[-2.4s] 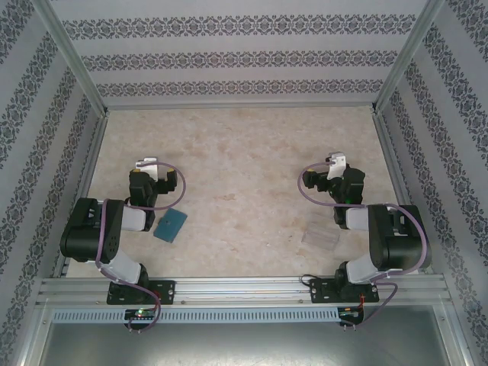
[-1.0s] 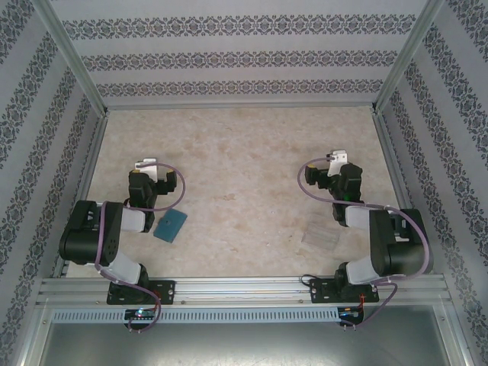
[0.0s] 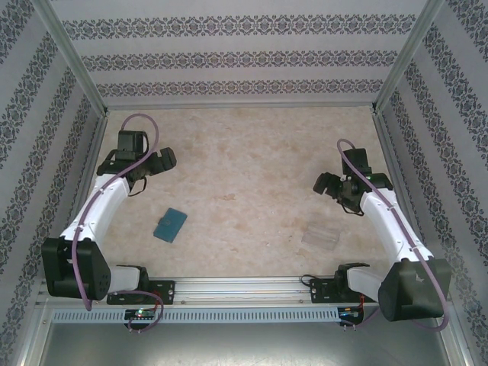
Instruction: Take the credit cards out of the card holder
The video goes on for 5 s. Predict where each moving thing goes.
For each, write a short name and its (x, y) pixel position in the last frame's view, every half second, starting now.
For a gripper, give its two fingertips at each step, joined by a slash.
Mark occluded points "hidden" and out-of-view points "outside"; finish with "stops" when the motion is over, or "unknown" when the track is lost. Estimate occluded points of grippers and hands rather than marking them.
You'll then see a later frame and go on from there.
clear acrylic card stand: (322, 233) (322, 233) (322, 233) (322, 233) (322, 233) (322, 233) (323, 231) (325, 230) (318, 220) (290, 192) (260, 166)
robot's left gripper: (144, 167)/(170, 159) (143, 180)/(170, 174) (142, 183)/(169, 178) (141, 182)/(169, 178) (141, 182)/(169, 178) (140, 182)/(168, 178) (140, 183)/(168, 179) (140, 183)/(168, 179) (140, 183)/(168, 179) (141, 182)/(168, 178) (146, 183)/(172, 179)
robot's right gripper: (321, 188)/(345, 201) (321, 211)/(345, 224) (333, 225)/(340, 234) (331, 231)/(333, 238) (326, 225)/(327, 231) (323, 211)/(324, 221) (320, 210)/(321, 218) (321, 216)/(322, 222) (321, 216)/(321, 217) (289, 184)/(289, 185) (252, 158)/(253, 158)

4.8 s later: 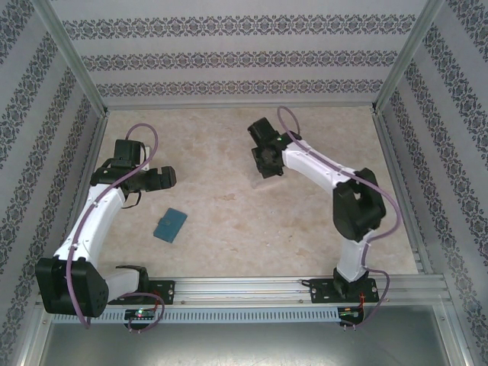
clear acrylic card stand: (265, 170) (254, 160) (248, 158) (246, 160) (246, 160) (246, 160) (246, 160) (245, 163) stops
robot's left gripper: (144, 182)/(171, 178) (146, 183)/(172, 179) (146, 183)/(173, 179) (146, 183)/(173, 180) (153, 184)/(179, 178) (200, 180)/(213, 174) (219, 175)/(224, 172) (223, 168)/(227, 166) (222, 169)/(226, 167) (205, 168)/(216, 165) (165, 200)/(193, 201)
robot's right gripper: (263, 166)/(263, 166) (248, 154)/(249, 154) (241, 148)/(242, 151) (241, 148)/(243, 155) (239, 140)/(246, 148) (262, 143)/(268, 148) (270, 153)/(272, 155) (259, 164)/(261, 165) (258, 171)/(261, 172) (264, 168)/(268, 171) (270, 180)/(277, 182)

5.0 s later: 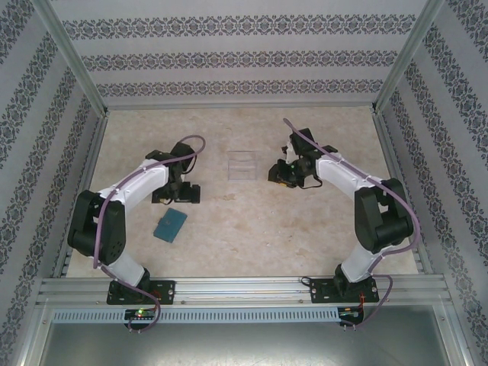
teal card holder: (170, 225) (171, 226) (175, 226) (187, 222) (212, 216) (236, 213) stops
robot's left gripper: (165, 201)/(192, 202) (159, 227)/(185, 222) (166, 230)/(190, 225) (166, 230)/(187, 227) (202, 216)/(222, 217) (228, 213)/(248, 214) (227, 205)/(248, 207) (225, 210)/(239, 211) (229, 211)/(241, 212) stops
robot's right gripper: (270, 180)/(277, 182) (272, 185)/(280, 188) (271, 188)/(278, 190) (271, 188)/(278, 190) (282, 188)/(289, 191) (285, 193)/(292, 196) (281, 194)/(288, 198) (254, 201)/(261, 205) (249, 204)/(255, 207) (248, 206)/(252, 208) (249, 206)/(251, 207)

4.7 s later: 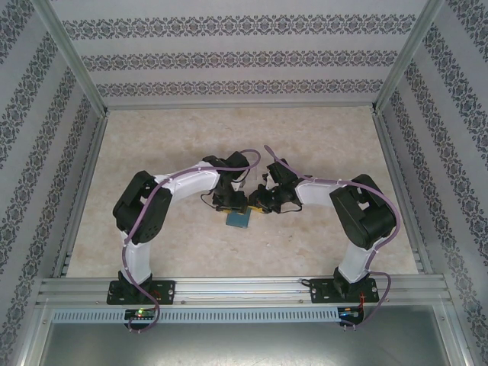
teal card holder: (239, 212) (239, 212) (239, 212) (241, 212) (246, 213) (251, 215) stops
robot's left gripper: (230, 212)/(241, 213) (230, 211)/(238, 213) (233, 210)/(236, 211) (233, 208)/(235, 209) (222, 210)/(226, 210) (216, 207)/(228, 206) (227, 199)/(240, 197) (235, 198)/(252, 199) (233, 210)/(250, 213) (234, 213)/(243, 215) (232, 210)/(239, 210)
robot's right gripper: (248, 206)/(252, 208) (249, 206)/(251, 207) (250, 206)/(250, 207) (252, 206)/(252, 206) (262, 209)/(263, 209) (260, 202)/(268, 203) (262, 200)/(271, 202) (264, 195)/(273, 197) (275, 194)/(284, 197) (278, 198)/(287, 201) (267, 199)/(276, 202)

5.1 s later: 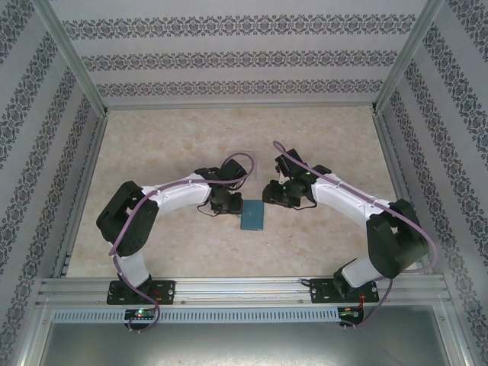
robot's left gripper: (233, 211)/(238, 211) (233, 218)/(233, 218) (233, 218)/(233, 218) (233, 219)/(233, 218) (232, 218)/(233, 218) (232, 218)/(233, 218) (232, 218)/(233, 218) (232, 218)/(232, 218) (231, 218)/(231, 217) (223, 207)/(226, 206) (227, 199)/(230, 198)
robot's right gripper: (266, 200)/(275, 202) (254, 204)/(271, 206) (244, 206)/(267, 204) (243, 205)/(266, 205) (244, 205)/(267, 206) (245, 201)/(267, 202) (249, 200)/(265, 200) (258, 201)/(263, 201) (264, 201)/(264, 201) (259, 200)/(259, 200) (256, 197)/(256, 197)

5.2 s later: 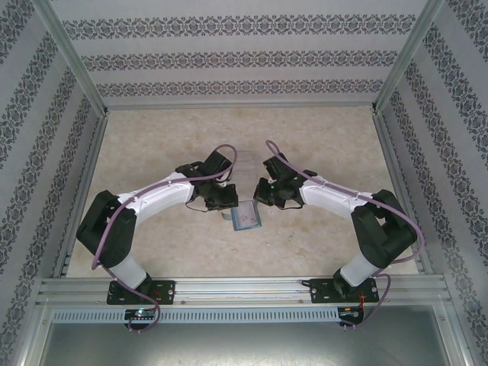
robot's left gripper: (233, 205)/(235, 205) (234, 210)/(236, 210) (235, 214)/(236, 214) (234, 216)/(235, 216) (234, 216)/(235, 216) (227, 213)/(228, 213) (227, 212)/(228, 211) (228, 213)/(230, 212) stops
robot's right gripper: (257, 198)/(257, 198) (256, 199)/(256, 199) (257, 201)/(265, 205) (266, 211)/(280, 214) (269, 219)/(290, 216) (261, 212)/(282, 208) (260, 209)/(278, 205) (266, 218)/(283, 215) (262, 208)/(279, 207) (246, 206)/(253, 208) (259, 216)/(264, 217)

